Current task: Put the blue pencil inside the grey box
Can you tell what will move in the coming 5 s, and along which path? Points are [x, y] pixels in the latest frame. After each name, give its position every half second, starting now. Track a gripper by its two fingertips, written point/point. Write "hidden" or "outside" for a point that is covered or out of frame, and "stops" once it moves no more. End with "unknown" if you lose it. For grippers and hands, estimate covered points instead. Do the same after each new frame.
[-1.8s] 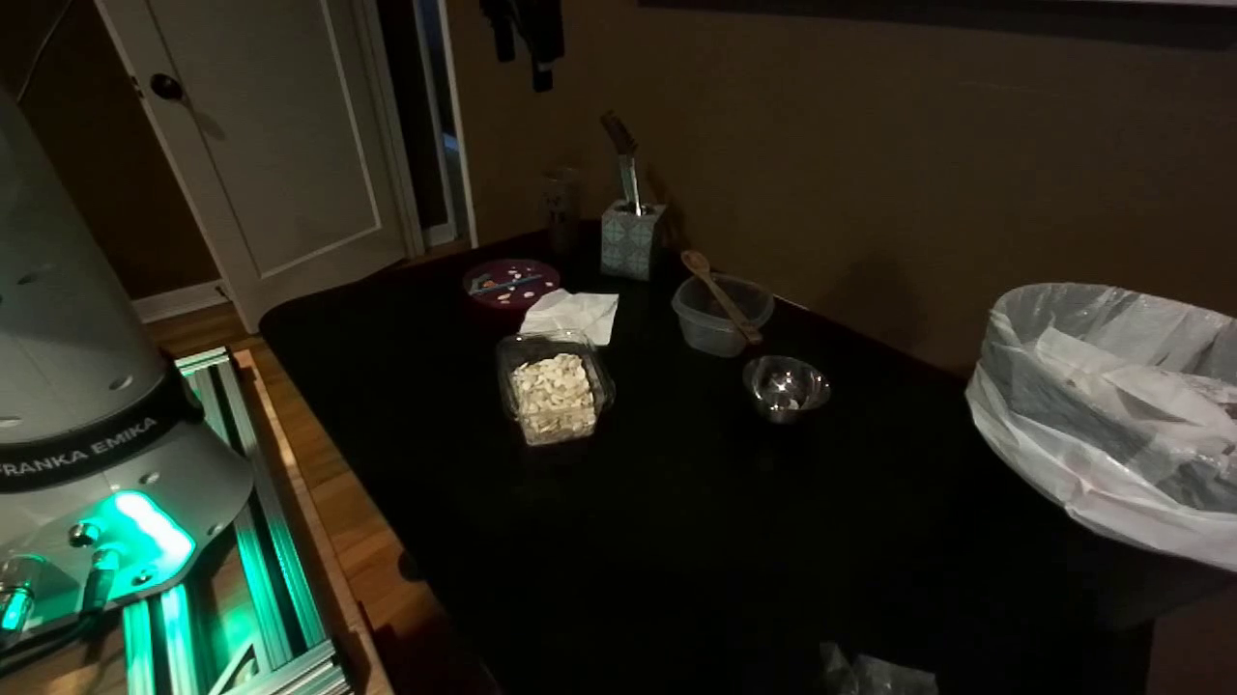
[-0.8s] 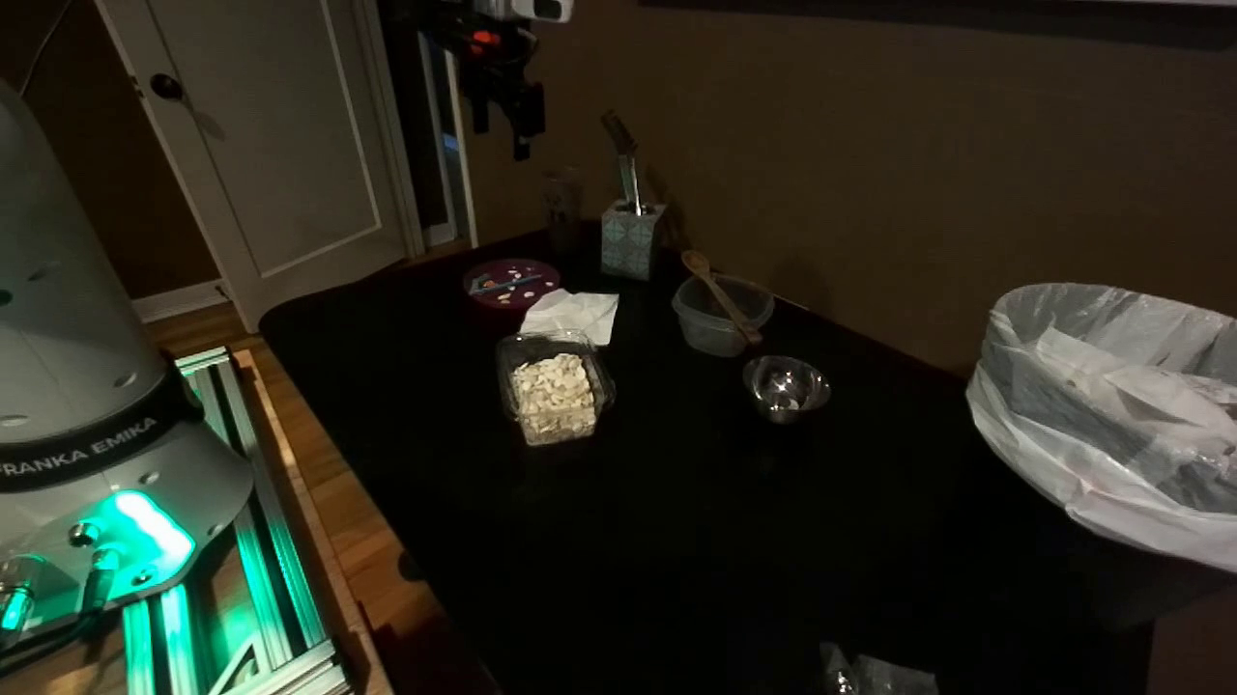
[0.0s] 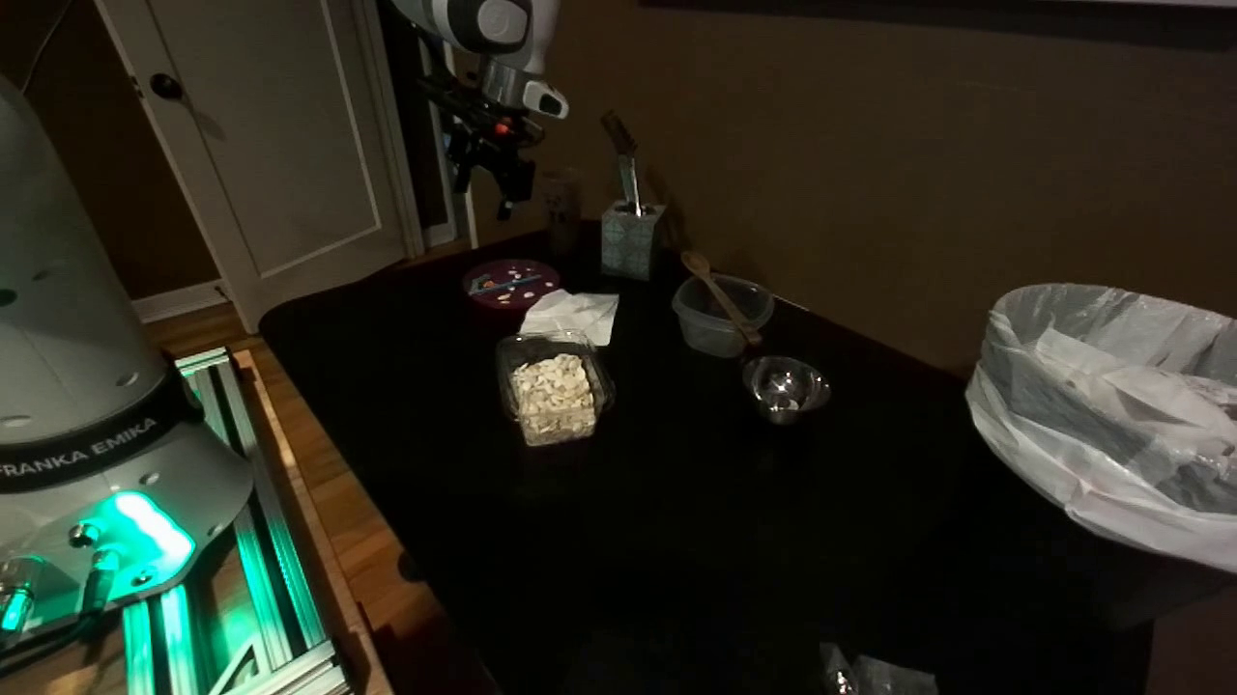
blue pencil: [504, 284] [504, 284] [504, 284] [504, 284] [504, 284] [504, 274] [515, 236] [543, 179] [567, 170] [568, 165] [602, 147]
gripper: [504, 217]/[465, 193] [489, 277]/[451, 255] [497, 283]/[457, 267] [506, 288]/[474, 275] [497, 294]/[485, 288] [493, 287]/[489, 285] [515, 246]/[512, 245] [535, 193]/[531, 192] [562, 192]/[558, 190] [549, 185]/[546, 182] [590, 162]/[587, 160]

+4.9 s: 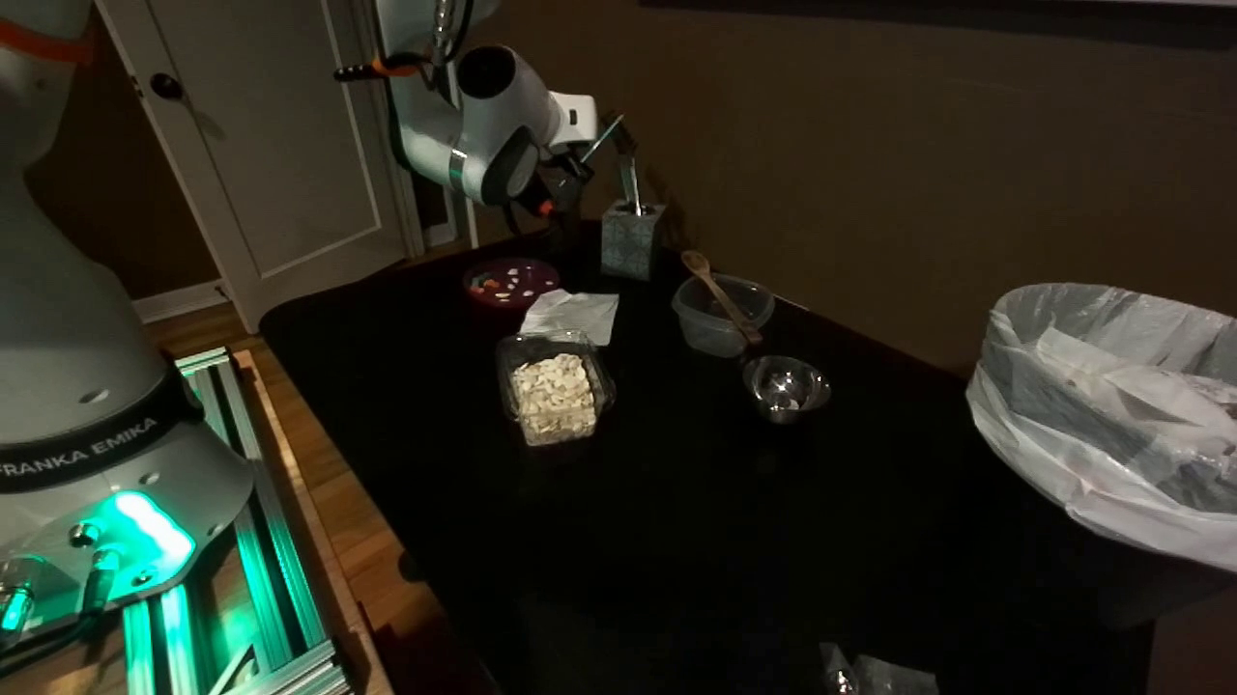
blue pencil: [590, 154] [682, 102] [688, 105] [674, 92] [654, 76] [642, 74] [639, 84] [641, 88] [647, 91] [653, 94] [644, 89]
gripper: [579, 170]/[576, 167] [672, 119]/[669, 116] [682, 122]/[679, 119] [672, 104]/[669, 102] [648, 81]/[644, 79] [643, 88]/[639, 86] [639, 95]/[635, 94] [640, 99]/[636, 99] [649, 103]/[624, 97] [655, 105]/[616, 96] [643, 100]/[604, 90]

